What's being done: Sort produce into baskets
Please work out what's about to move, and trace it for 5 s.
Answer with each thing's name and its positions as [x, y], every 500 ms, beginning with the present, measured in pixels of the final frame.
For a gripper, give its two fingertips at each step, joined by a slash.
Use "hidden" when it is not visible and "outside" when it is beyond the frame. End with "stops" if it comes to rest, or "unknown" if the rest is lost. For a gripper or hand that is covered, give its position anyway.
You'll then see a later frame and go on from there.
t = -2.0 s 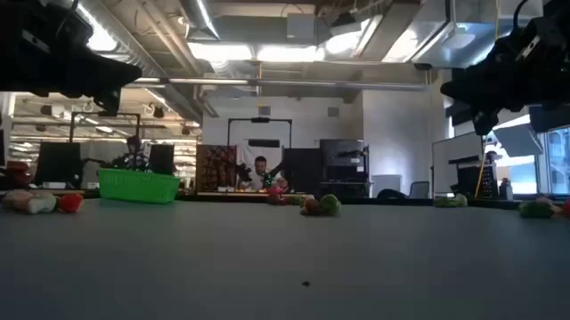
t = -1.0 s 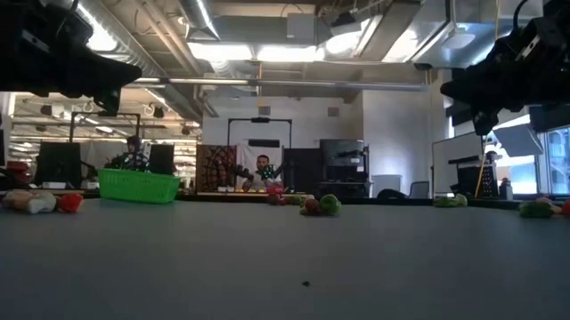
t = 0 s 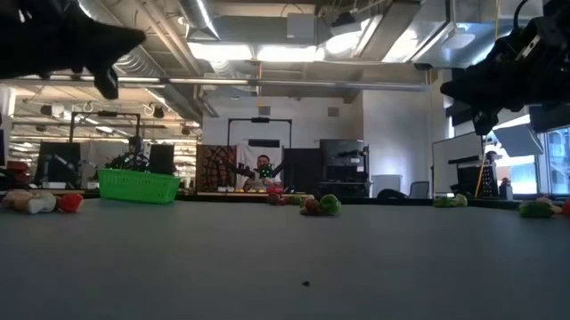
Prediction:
small red pepper: [69, 202] [69, 202] [69, 202] [69, 202] [69, 202] [69, 202] [69, 202] [69, 202] [69, 202] [72, 198] [119, 155]
robot's left gripper: [145, 32]/[145, 31] [148, 28]/[148, 28] [194, 40]/[194, 40] [195, 69]/[195, 69] [157, 112]/[159, 110] [132, 134]/[137, 128] [84, 169]/[95, 170] [67, 190]/[84, 195] [72, 200]/[83, 205] [76, 200]/[79, 201] [131, 150]/[135, 150]
robot's right gripper: [447, 89]/[446, 90] [443, 91]/[443, 92] [443, 90]/[443, 92] [442, 92]/[441, 93] [440, 98]/[440, 99] stops

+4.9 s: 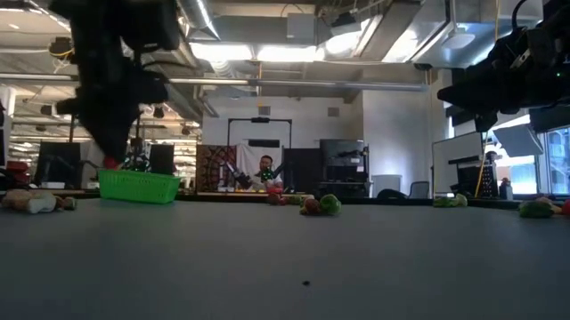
small red pepper: [110, 161] [151, 132] hidden hidden hidden hidden hidden hidden hidden hidden hidden
robot's left gripper: [120, 160]/[123, 160] [156, 130]/[160, 130] [152, 143]/[156, 144] [147, 151]/[152, 153] [162, 149]/[175, 148] [190, 120]/[199, 112] [178, 112]/[182, 98] [83, 151]/[85, 145] [55, 179]/[54, 179] [36, 201]/[35, 204] [41, 205]/[40, 206]

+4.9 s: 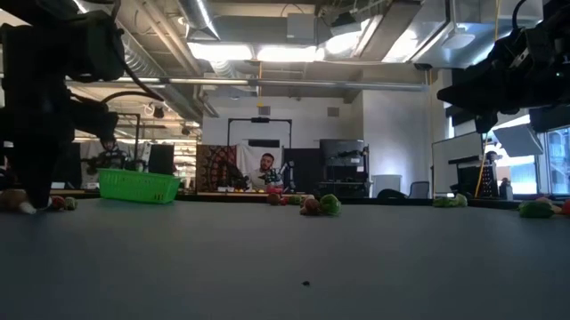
white garlic bulb: [36, 204] [52, 182] [136, 135] [150, 132] [160, 128] [153, 139] [145, 150] hidden hidden hidden hidden
robot's left gripper: [41, 205]/[40, 206] [67, 185]/[67, 185] [146, 136]/[147, 134] [166, 128]/[168, 127] [162, 131]/[165, 131] [160, 135]/[164, 136] [147, 153]/[153, 154] [160, 143]/[172, 143] [138, 137]/[149, 134] [73, 139]/[86, 141] [55, 152]/[59, 157]

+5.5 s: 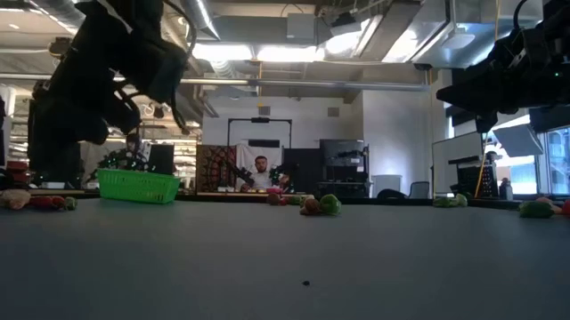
tan potato: [14, 199] [14, 199] [14, 199] [15, 201] [57, 179] [105, 154] [150, 130] hidden hidden hidden hidden
robot's left gripper: [31, 159]/[32, 170] [30, 162]/[31, 174] outside [4, 205]/[3, 209] [42, 188]/[43, 191] [115, 148]/[118, 148] [153, 135]/[157, 135] [142, 146]/[147, 147] [135, 147]/[150, 149] [196, 130]/[207, 124] [248, 118]/[258, 110]

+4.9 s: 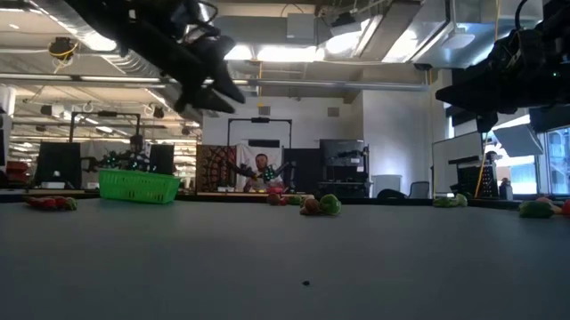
round brown potato: [274, 199] [274, 199] [274, 199] [274, 199] [274, 199] [275, 199] [254, 178] [216, 143] [168, 148] [150, 168] hidden
robot's left gripper: [238, 111]/[247, 102] [273, 137]/[282, 134] [269, 175]/[277, 177] [270, 186]/[276, 188] [270, 196]/[275, 197] [272, 198]/[273, 198] [271, 174]/[271, 174] [218, 138]/[218, 138] [166, 147]/[166, 147] [144, 169]/[145, 170] [143, 168]/[152, 171]

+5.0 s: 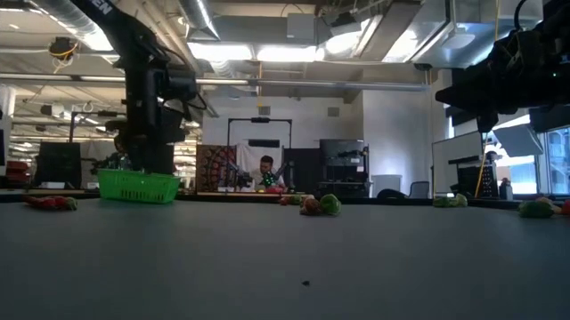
green cucumber: [69, 204] [69, 204] [69, 204] [69, 204] [68, 204] [68, 204] [71, 204] [87, 200] [126, 169] [149, 119] [132, 99]
robot's left gripper: [143, 168]/[152, 171] [163, 140]/[174, 137] [114, 142]/[131, 142] [77, 175]/[97, 179] [61, 192]/[83, 196] [57, 202]/[79, 206] [71, 203]/[87, 205] [79, 208]/[82, 209] [136, 174]/[138, 174] [165, 118]/[166, 116] [108, 94]/[108, 90]

